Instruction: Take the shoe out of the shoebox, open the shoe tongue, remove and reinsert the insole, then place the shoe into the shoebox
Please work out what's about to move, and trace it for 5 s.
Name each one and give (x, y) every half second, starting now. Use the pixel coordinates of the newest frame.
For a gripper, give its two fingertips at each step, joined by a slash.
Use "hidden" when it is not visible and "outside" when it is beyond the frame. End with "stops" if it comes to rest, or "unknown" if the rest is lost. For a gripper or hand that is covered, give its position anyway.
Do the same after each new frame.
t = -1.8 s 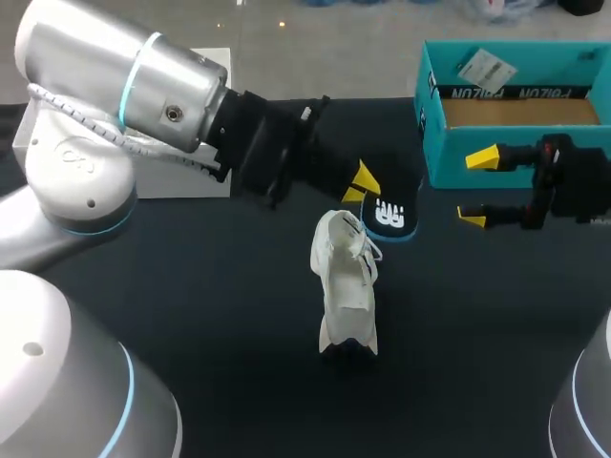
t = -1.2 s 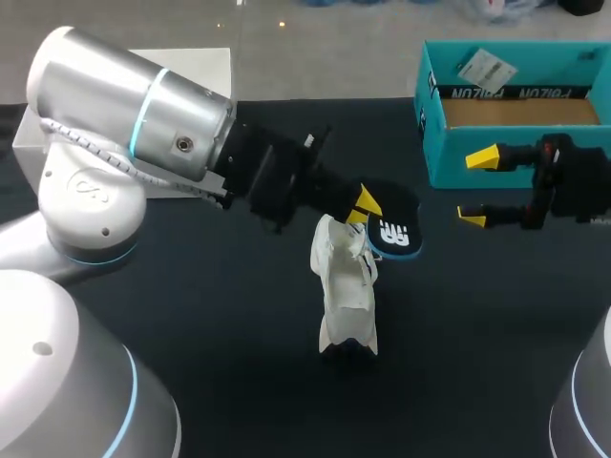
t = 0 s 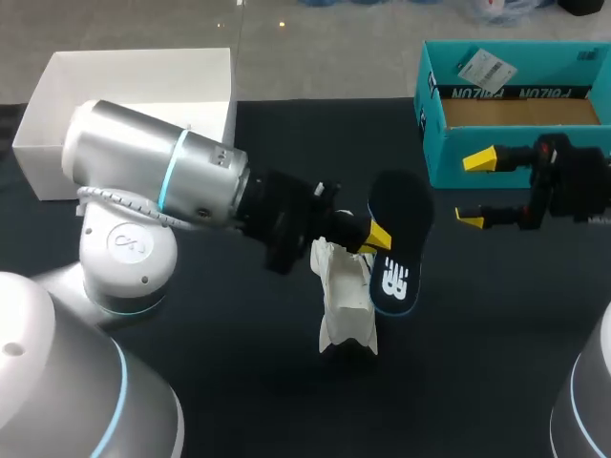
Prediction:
black insole with blue edge: (399, 241) (419, 239) (423, 236) (418, 236) (414, 244) (411, 254) (409, 255) (409, 256) stops
robot's left gripper: (389, 244)/(388, 246) (410, 245)/(409, 247) (415, 241)/(414, 243) (419, 245)/(406, 261) (403, 217)/(362, 258) (391, 208)/(341, 248) (407, 200)/(350, 232) (402, 197)/(343, 220) (414, 182)/(352, 192) (424, 187)/(361, 194) (438, 190)/(374, 196)
robot's right gripper: (464, 169)/(457, 212) (442, 177)/(440, 208) (434, 208)/(434, 211) (431, 206)/(431, 209) (424, 215)/(424, 217) (420, 226)/(420, 229) (418, 225)/(418, 227) (417, 225)/(417, 227) (415, 233)/(415, 236) stops

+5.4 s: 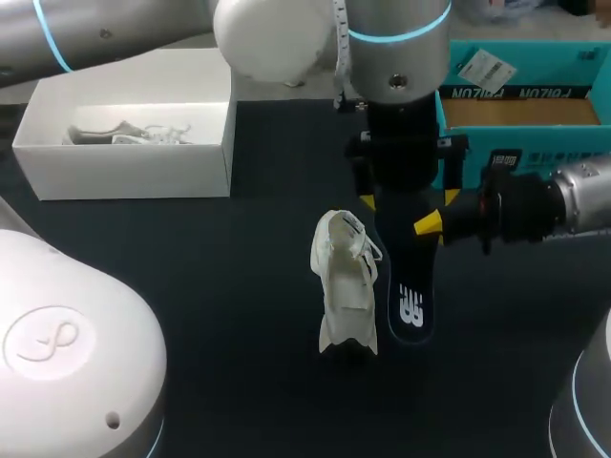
black insole with blue edge: (409, 260) (409, 258) (414, 249) (421, 236) (424, 234) (423, 221) (423, 224) (422, 227) (421, 229) (423, 229) (415, 231)
robot's left gripper: (442, 199)/(379, 203) (445, 192)/(382, 197) (451, 147)/(388, 169) (423, 148)/(367, 174) (402, 162)/(354, 191) (382, 174)/(348, 212) (395, 171)/(375, 213) (410, 173)/(404, 198) (420, 184)/(418, 199) (420, 192)/(420, 198) (420, 202)/(420, 205)
robot's right gripper: (416, 232)/(416, 235) (417, 230)/(417, 233) (422, 221)/(422, 223) (431, 207)/(431, 209) (434, 205)/(434, 207) (435, 192)/(435, 195) (435, 190)/(435, 192) (433, 198)/(433, 201) (430, 200)/(430, 202) (433, 200)/(433, 203) (439, 193)/(439, 208)

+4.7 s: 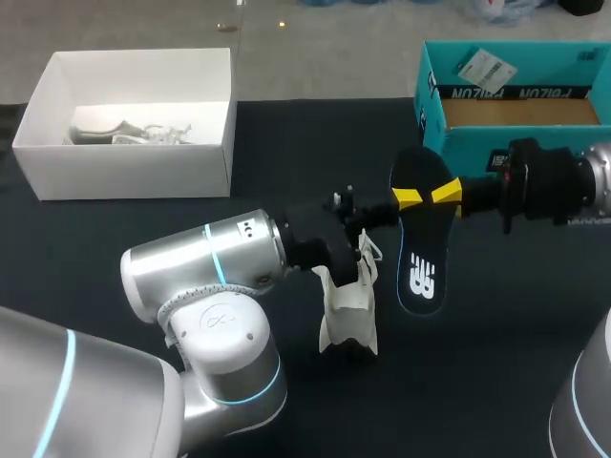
black insole with blue edge: (423, 229) (411, 233) (398, 237) (388, 240) (378, 246) (375, 252) (376, 256) (376, 263) (367, 282) (344, 304) (335, 310)
robot's left gripper: (420, 198)/(419, 201) (415, 200)/(414, 203) (396, 203)/(396, 206) (383, 204)/(383, 208) (374, 213)/(373, 217) (370, 219)/(369, 223) (370, 222)/(369, 226) (370, 222)/(369, 226) (376, 261)/(376, 266) (346, 283)/(346, 288) (337, 286)/(337, 290)
robot's right gripper: (433, 200)/(433, 203) (450, 186)/(451, 214) (486, 181)/(498, 221) (490, 182)/(504, 221) (549, 181)/(566, 219) (536, 186)/(556, 218) (531, 194)/(552, 225) stops

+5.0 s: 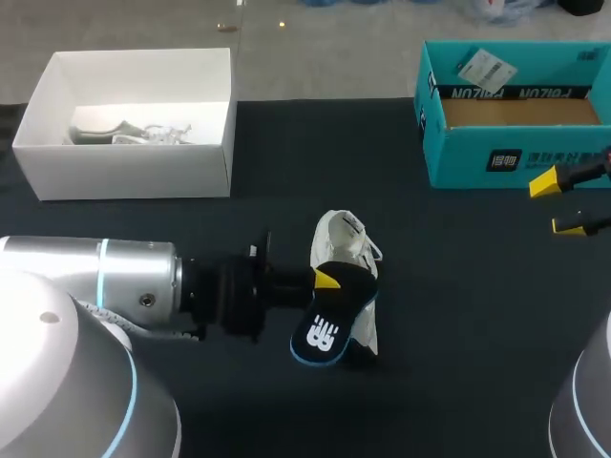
black insole with blue edge: (335, 310) (347, 325) (361, 316) (371, 312) (370, 311) (367, 309) (354, 307) (338, 307) (337, 308) (340, 306) (342, 301)
robot's left gripper: (337, 286)/(337, 290) (351, 305)/(350, 309) (365, 297)/(364, 301) (375, 294)/(374, 298) (370, 294)/(369, 298) (369, 292)/(368, 296) (338, 297)/(338, 301) (323, 295)/(323, 299) (337, 297)/(336, 301) (334, 293)/(334, 297) (338, 288)/(338, 292)

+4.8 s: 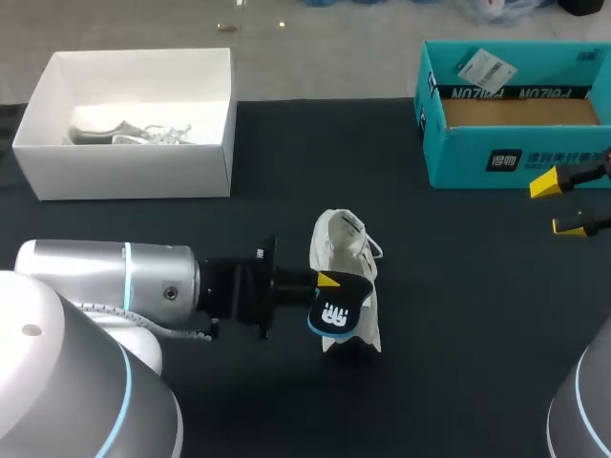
black insole with blue edge: (341, 302) (344, 300) (348, 297) (351, 298) (351, 302) (351, 306) (349, 296) (350, 287) (350, 284) stops
robot's left gripper: (336, 287)/(336, 291) (328, 292)/(328, 296) (339, 286)/(339, 290) (351, 286)/(350, 290) (358, 295)/(358, 299) (348, 295)/(348, 300) (343, 292)/(343, 296) (343, 284)/(343, 288) (346, 281)/(346, 285) (356, 280)/(356, 290) (349, 277)/(349, 281)

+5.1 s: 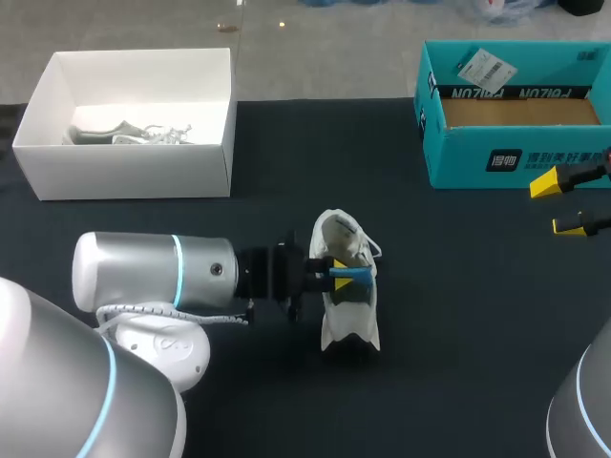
robot's left gripper: (349, 276)/(350, 280) (364, 263)/(364, 284) (359, 276)/(359, 280) (365, 267)/(366, 277) (360, 279)/(360, 284) (361, 275)/(361, 279) (366, 270)/(368, 293) (354, 280)/(354, 292) (360, 281)/(360, 285) (364, 277)/(365, 289) (352, 287)/(353, 290)

